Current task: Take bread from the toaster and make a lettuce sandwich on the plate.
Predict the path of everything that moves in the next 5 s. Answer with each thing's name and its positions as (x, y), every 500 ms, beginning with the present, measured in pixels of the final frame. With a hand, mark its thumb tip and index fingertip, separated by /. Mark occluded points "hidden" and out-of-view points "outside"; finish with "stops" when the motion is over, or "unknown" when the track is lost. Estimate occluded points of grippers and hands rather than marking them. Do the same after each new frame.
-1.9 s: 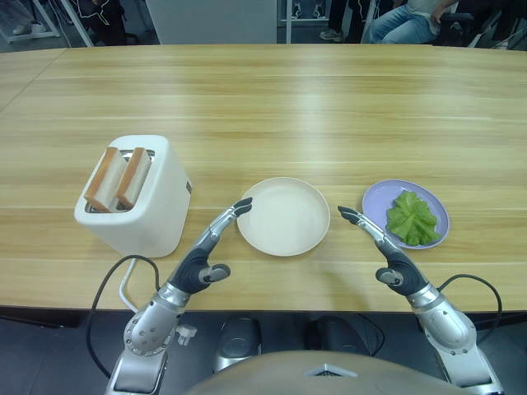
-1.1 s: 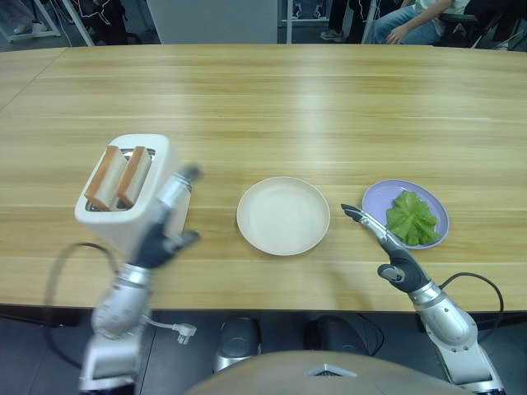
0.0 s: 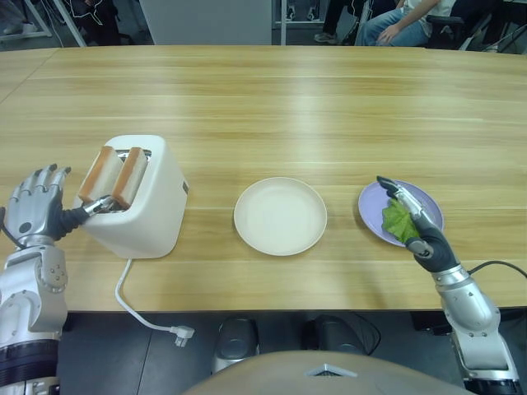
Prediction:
slice of bread: (103, 180) (104, 168) (97, 151) (119, 85) (226, 135) (285, 190) (277, 203) (287, 239) stops
slice of bread: (131, 179) (133, 177) (133, 174) (126, 176) (121, 177) stops
green lettuce leaf: (408, 218) (412, 218) (414, 216) (418, 205) (417, 197) (413, 196) (410, 195) (411, 184) (387, 175) (319, 181) (267, 196)
beige plate: (281, 216) (283, 215) (285, 212) (281, 212) (280, 212) (278, 207) (276, 206) (280, 233) stops
purple plate: (401, 214) (406, 212) (408, 211) (413, 202) (418, 198) (423, 199) stops
left robot hand: (113, 199)/(69, 169) (105, 171)/(82, 146) (93, 135)/(70, 120) (102, 61)/(61, 43) (219, 115)/(190, 97) (284, 174)/(268, 160) (274, 187)/(260, 176) (294, 215)/(280, 187) (277, 188)/(255, 137) (187, 186)/(149, 144) (132, 189)/(88, 158)
right robot hand: (409, 244)/(377, 177) (394, 230)/(403, 189) (394, 226)/(409, 188) (405, 226)/(418, 194) (413, 219)/(415, 199) (414, 214)/(410, 198) (416, 210)/(411, 191) (422, 190)/(416, 169) (397, 175)/(387, 152) (330, 178)/(318, 155) (280, 193)/(267, 171)

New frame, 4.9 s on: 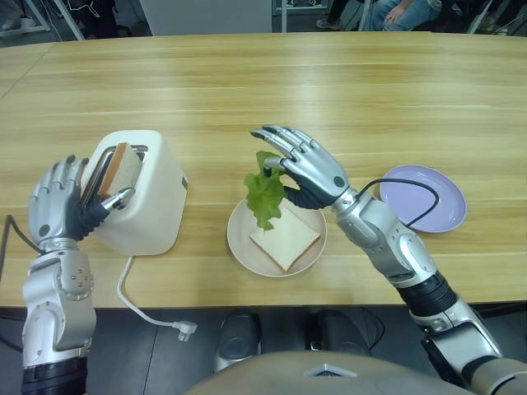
slice of bread: (285, 239) (285, 239) (285, 239) (285, 239) (285, 239) (285, 239) (284, 239) (280, 236) (265, 234) (250, 228) (244, 219)
slice of bread: (120, 176) (121, 175) (118, 167) (86, 80) (144, 112) (226, 179) (290, 232) (285, 230) (272, 225) (257, 218) (253, 210)
green lettuce leaf: (266, 189) (270, 221) (283, 236) (286, 239) (285, 239) (285, 239) (284, 239) (280, 235) (266, 230) (249, 228) (243, 224)
beige plate: (277, 232) (277, 232) (277, 232) (277, 232) (277, 232) (277, 232) (276, 232) (272, 229) (258, 227) (240, 226) (236, 220)
purple plate: (423, 198) (422, 198) (422, 198) (422, 198) (422, 198) (422, 198) (420, 198) (415, 198) (409, 197) stops
left robot hand: (133, 190)/(87, 160) (128, 187)/(93, 153) (120, 170)/(97, 151) (81, 83)/(51, 60) (134, 113)/(108, 93) (213, 175)/(193, 162) (275, 225)/(261, 218) (273, 225)/(259, 217) (262, 226)/(247, 217) (234, 204)/(208, 154) (217, 199)/(184, 135)
right robot hand: (279, 188)/(266, 165) (283, 214)/(270, 196) (299, 230)/(289, 214) (307, 242)/(297, 199) (313, 274)/(298, 217) (318, 311)/(298, 244) (318, 336)/(295, 263) (297, 312)/(281, 251) (280, 293)/(266, 242) (274, 276)/(264, 232) (281, 264)/(273, 222)

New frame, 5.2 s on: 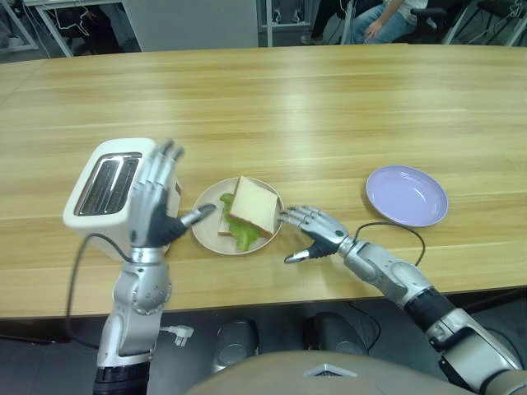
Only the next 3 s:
slice of bread: (244, 215) (247, 215) (250, 215) (258, 204) (270, 186) (276, 175) (280, 170)
slice of bread: (254, 207) (255, 208) (256, 209) (264, 198) (276, 181) (283, 170) (287, 165)
green lettuce leaf: (243, 221) (245, 221) (248, 221) (256, 210) (268, 190) (276, 179) (279, 173)
beige plate: (238, 216) (240, 215) (242, 215) (251, 204) (263, 185) (271, 175) (276, 169)
purple plate: (407, 196) (412, 198) (417, 199) (419, 199) (420, 198) (422, 198) (427, 200)
left robot hand: (214, 207)/(182, 150) (214, 240)/(198, 199) (213, 273)/(214, 248) (225, 264)/(229, 249) (246, 228)/(243, 219) (252, 225)/(247, 205) (249, 245)/(245, 201)
right robot hand: (285, 261)/(278, 218) (291, 273)/(283, 242) (298, 286)/(289, 265) (294, 273)/(286, 258) (283, 243)/(277, 229) (290, 241)/(286, 220) (309, 256)/(306, 222)

